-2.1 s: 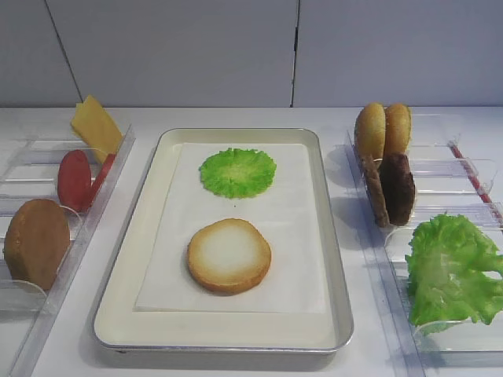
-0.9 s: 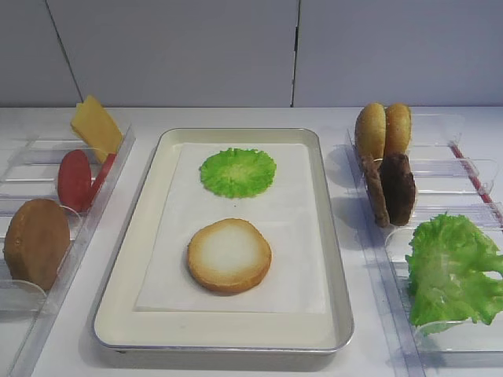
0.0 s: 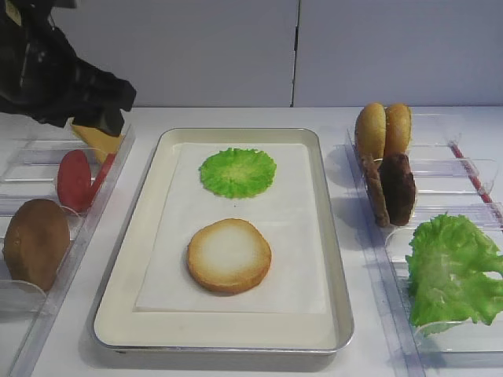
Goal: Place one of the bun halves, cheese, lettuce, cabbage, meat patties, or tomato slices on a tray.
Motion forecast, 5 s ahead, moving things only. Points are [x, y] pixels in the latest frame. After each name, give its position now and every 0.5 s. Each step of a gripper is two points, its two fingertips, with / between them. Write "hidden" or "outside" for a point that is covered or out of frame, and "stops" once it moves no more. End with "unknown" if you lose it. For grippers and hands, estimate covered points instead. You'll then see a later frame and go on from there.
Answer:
red tomato slice: [98, 181] [98, 181] [98, 181] [98, 181] [98, 181] [97, 181] [93, 181] [85, 168] [95, 139] [145, 157] [206, 194]
robot's left gripper: [82, 119]/[123, 127] [95, 149]/[134, 159] [94, 155]/[132, 166] [94, 163]/[128, 175] [95, 164]/[118, 172] [97, 162]/[112, 167] [100, 163]/[106, 165] [84, 144]/[90, 146] [82, 105]/[90, 107] [127, 137]/[134, 136] [176, 165]/[179, 161]

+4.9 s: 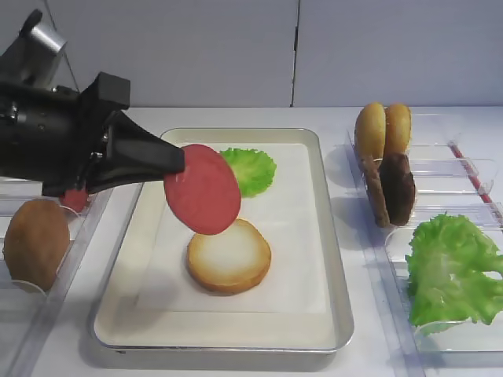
red tomato slice: [202, 189] [228, 220] [233, 229] [233, 233] [233, 236] [234, 237] [235, 237] [234, 243] stops
robot's left gripper: [174, 165]/[178, 162] [201, 198]/[204, 194] [207, 212]/[210, 207] [208, 214]/[210, 210] [208, 218]/[211, 214] [208, 218]/[211, 213] [210, 218]/[213, 214] [209, 223]/[213, 216] [211, 223]/[216, 213] [214, 214]/[220, 204] [207, 223]/[221, 207]

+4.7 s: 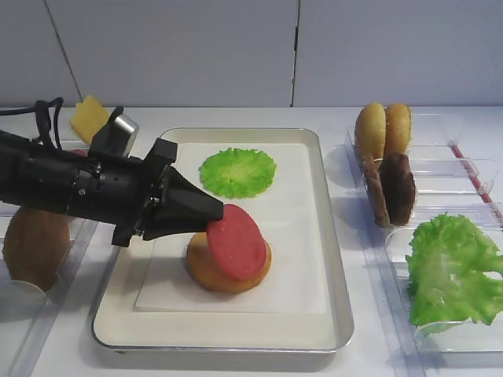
red tomato slice: [236, 241] [231, 245] [227, 250] stops
robot's left gripper: [214, 219]/[220, 210] [202, 230]/[221, 209] [191, 214]/[213, 202] [156, 127]/[181, 126] [57, 55]/[86, 75] outside outside stops

